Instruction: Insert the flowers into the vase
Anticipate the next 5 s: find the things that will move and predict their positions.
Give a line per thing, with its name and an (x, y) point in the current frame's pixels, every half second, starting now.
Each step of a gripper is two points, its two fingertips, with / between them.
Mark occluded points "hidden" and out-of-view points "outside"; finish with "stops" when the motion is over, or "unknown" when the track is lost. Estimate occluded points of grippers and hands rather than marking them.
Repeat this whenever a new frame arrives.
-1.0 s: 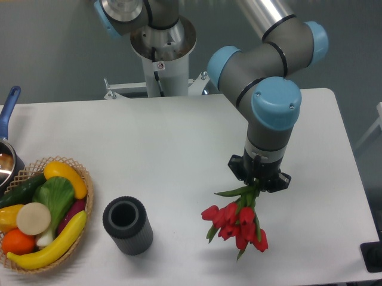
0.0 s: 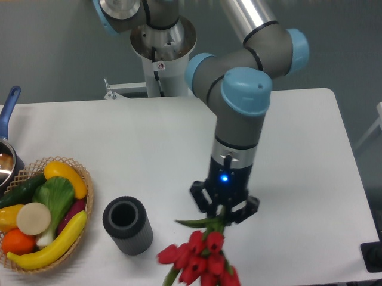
red tulip bouquet: (204, 254) (125, 246) (66, 237) (50, 234) (57, 236) (62, 237) (66, 239) (82, 233) (99, 221) stops
gripper: (222, 227)/(222, 227) (138, 243)/(138, 243) (86, 236)/(86, 236) (69, 232)/(69, 232) (81, 233)/(79, 231) (90, 232)/(86, 229) (94, 238)/(85, 229) (108, 234)/(90, 217) (137, 227)/(106, 200) (177, 195)/(142, 173) (248, 179)/(207, 166)

